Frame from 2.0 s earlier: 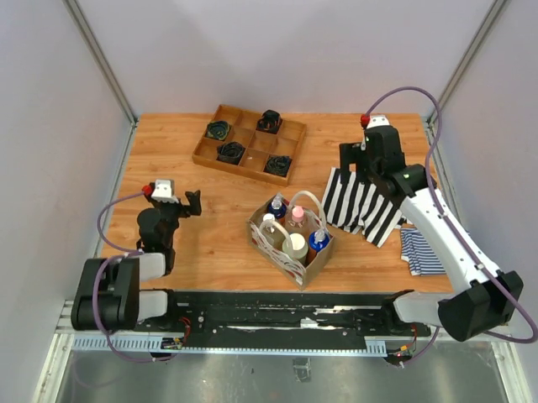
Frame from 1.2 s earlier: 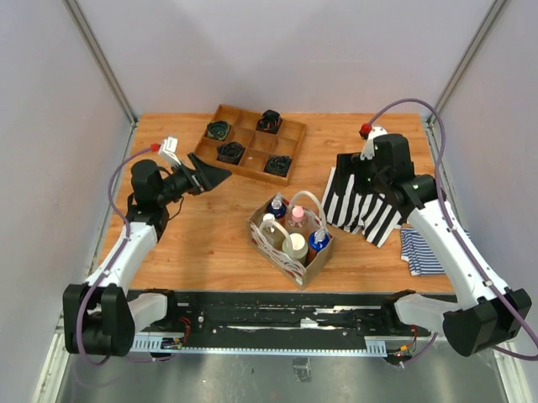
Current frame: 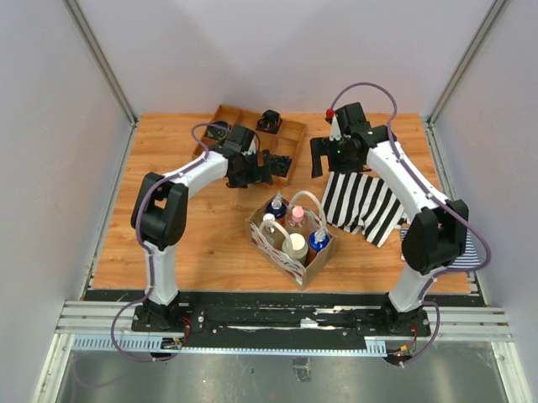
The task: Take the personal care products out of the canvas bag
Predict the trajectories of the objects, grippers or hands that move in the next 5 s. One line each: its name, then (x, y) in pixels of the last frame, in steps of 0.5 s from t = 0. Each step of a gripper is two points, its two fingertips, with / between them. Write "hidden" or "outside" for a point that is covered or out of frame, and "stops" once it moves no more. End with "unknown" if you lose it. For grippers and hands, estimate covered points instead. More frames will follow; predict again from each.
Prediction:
wooden compartment tray: (250, 144) (255, 140) (258, 134) (258, 134) (253, 134) (227, 134) (180, 134) (170, 139) stops
black and white striped cloth: (372, 204) (372, 204) (372, 204) (372, 204) (372, 204) (372, 204) (372, 204) (372, 204) (380, 199) (404, 194) (418, 193)
robot's left gripper: (247, 187)/(271, 183) (258, 171)/(282, 167) (265, 164)/(290, 159) (306, 138)/(329, 136) (287, 146)/(309, 140) (269, 144)/(288, 132) (209, 146)/(226, 129) (226, 149)/(246, 134) (249, 148)/(273, 138) (245, 147)/(272, 139) (234, 163)/(262, 159)
robot's right gripper: (313, 176)/(340, 173) (333, 197)/(362, 195) (345, 199)/(375, 199) (345, 198)/(375, 198) (347, 196)/(377, 196) (350, 195)/(380, 195) (351, 203)/(381, 205) (348, 217)/(375, 221) (347, 200)/(374, 207) (383, 191)/(404, 208) (404, 177)/(425, 192)

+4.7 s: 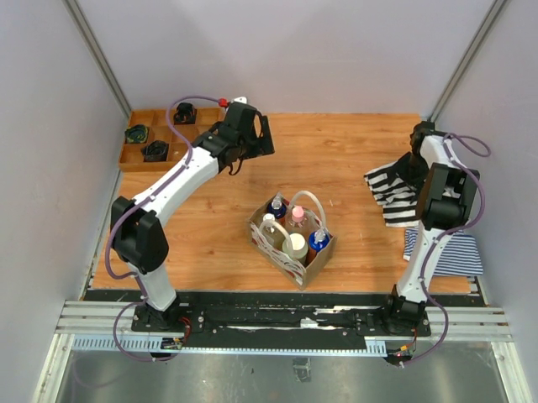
canvas bag: (292, 242) (292, 242) (292, 242) (291, 241) (288, 221) (285, 202) stops
clear bottle with pink cap: (297, 223) (297, 223) (297, 223) (297, 224) (287, 204) (279, 185) (281, 183) hidden hidden hidden (350, 150)
orange bottle with blue top: (277, 214) (277, 214) (277, 214) (277, 214) hidden hidden hidden (258, 194) stops
orange bottle with blue top: (317, 245) (317, 245) (317, 245) (316, 245) (308, 216) (303, 188) stops
pale green bottle with cream cap: (294, 249) (294, 249) (294, 249) (294, 249) (294, 226) (294, 204) stops
clear bottle with white cap: (271, 233) (271, 233) (271, 233) (271, 233) (268, 220) (266, 207) stops
robot's left gripper: (243, 153)/(270, 147) (246, 169)/(276, 169) (253, 179)/(278, 179) (252, 194)/(263, 194) (261, 194)/(261, 194) (265, 183)/(265, 183) (259, 181)/(263, 180) (234, 167)/(257, 163) (231, 168)/(254, 164) (230, 171)/(255, 168) (238, 165)/(263, 165)
robot's right gripper: (392, 186)/(412, 203) (390, 157)/(417, 167) (350, 173)/(378, 170) (310, 205)/(317, 200) (290, 165)/(291, 164) (282, 142)/(305, 131) (277, 175)/(299, 161) (268, 189)/(288, 177) (269, 188)/(286, 179) (285, 155)/(305, 146) (344, 137)/(366, 134)

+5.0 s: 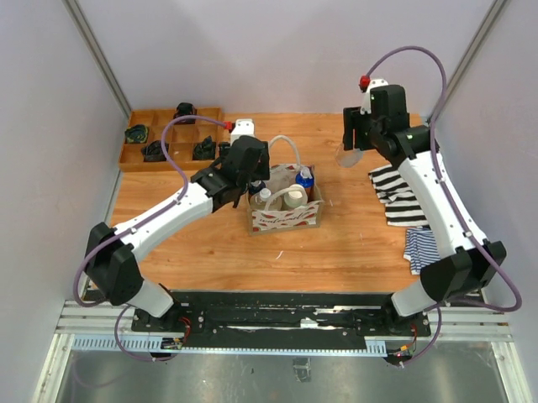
clear bottle with pink cap: (350, 150) (348, 161) (346, 171) (345, 181) stops
orange bottle with blue top: (258, 194) hidden hidden hidden hidden hidden (256, 187) (253, 180) (236, 156) (220, 181) (220, 201)
robot's left gripper: (239, 165)/(263, 164) (255, 170)/(266, 170) (247, 177)/(267, 176) (253, 180)/(270, 180) (257, 180)/(267, 180) (254, 175)/(265, 176) (254, 165)/(265, 166) (253, 155)/(264, 155) (232, 123)/(244, 122) (215, 148)/(226, 147) (214, 172)/(223, 171)
robot's right gripper: (344, 139)/(366, 137) (345, 168)/(365, 167) (341, 174)/(360, 173) (332, 174)/(359, 174) (332, 174)/(359, 174) (332, 175)/(360, 175) (333, 169)/(363, 167) (306, 174)/(334, 166) (287, 179)/(311, 167) (280, 179)/(299, 169) (285, 181)/(301, 172)

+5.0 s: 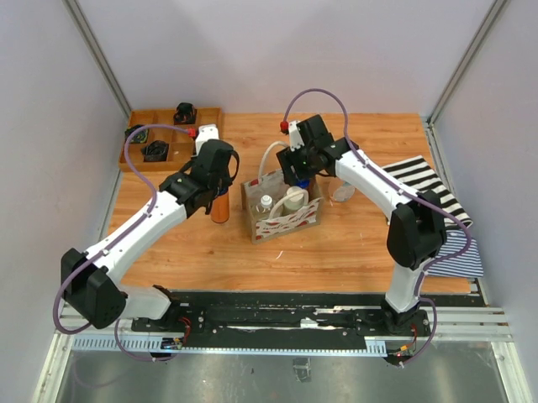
orange bottle with blue top: (220, 202) (223, 207) (223, 212) stops
orange bottle with blue top: (300, 186) (302, 186) (303, 186) (309, 173) (322, 145) (324, 142) (323, 149) (323, 154) stops
robot's left gripper: (214, 174)/(223, 172) (215, 181)/(223, 179) (213, 185)/(222, 182) (204, 186)/(231, 174) (221, 171)/(248, 165) (253, 168)/(278, 171) (265, 185)/(288, 190) (267, 193)/(290, 198) (287, 188)/(298, 193) (288, 193)/(307, 203) (287, 191)/(302, 198)
robot's right gripper: (285, 182)/(302, 173) (290, 190)/(307, 180) (290, 190)/(304, 182) (295, 177)/(311, 169) (317, 144)/(336, 139) (315, 142)/(332, 138) (316, 152)/(331, 149) (311, 152)/(337, 147) (329, 132)/(361, 127) (338, 151)/(371, 146) (341, 156)/(374, 152)

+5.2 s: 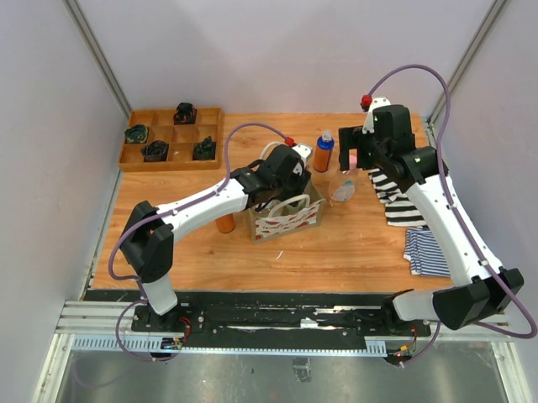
canvas bag: (284, 204) (282, 204) (282, 204) (282, 204) (282, 204) (282, 204) (282, 204) (282, 204) (281, 203) (278, 197) (271, 189)
orange bottle with blue top: (224, 215) (224, 215) (224, 215) (224, 215) (227, 219) (231, 224) stops
pale green bottle with cream cap: (294, 201) (291, 179) hidden hidden hidden (213, 216) stops
clear bottle with white cap: (266, 211) (266, 211) (266, 211) (266, 211) (266, 211) (266, 211) (270, 192) (295, 165) (325, 147) (321, 151) (322, 173)
robot's left gripper: (288, 190)/(301, 197) (286, 157)/(301, 164) (250, 120)/(268, 124) (199, 163)/(216, 163) (201, 191)/(217, 189) (201, 198)/(217, 195) (194, 187)/(218, 182) (192, 186)/(217, 180) (195, 186)/(219, 181) stops
robot's right gripper: (341, 158)/(374, 154) (342, 158)/(375, 154) (293, 182)/(321, 167) (259, 212)/(282, 194) (259, 208)/(275, 195) (260, 205)/(269, 198) (265, 197)/(272, 191) (298, 143)/(308, 138) (323, 124)/(332, 122) (318, 126)/(328, 124) (317, 156)/(326, 154)

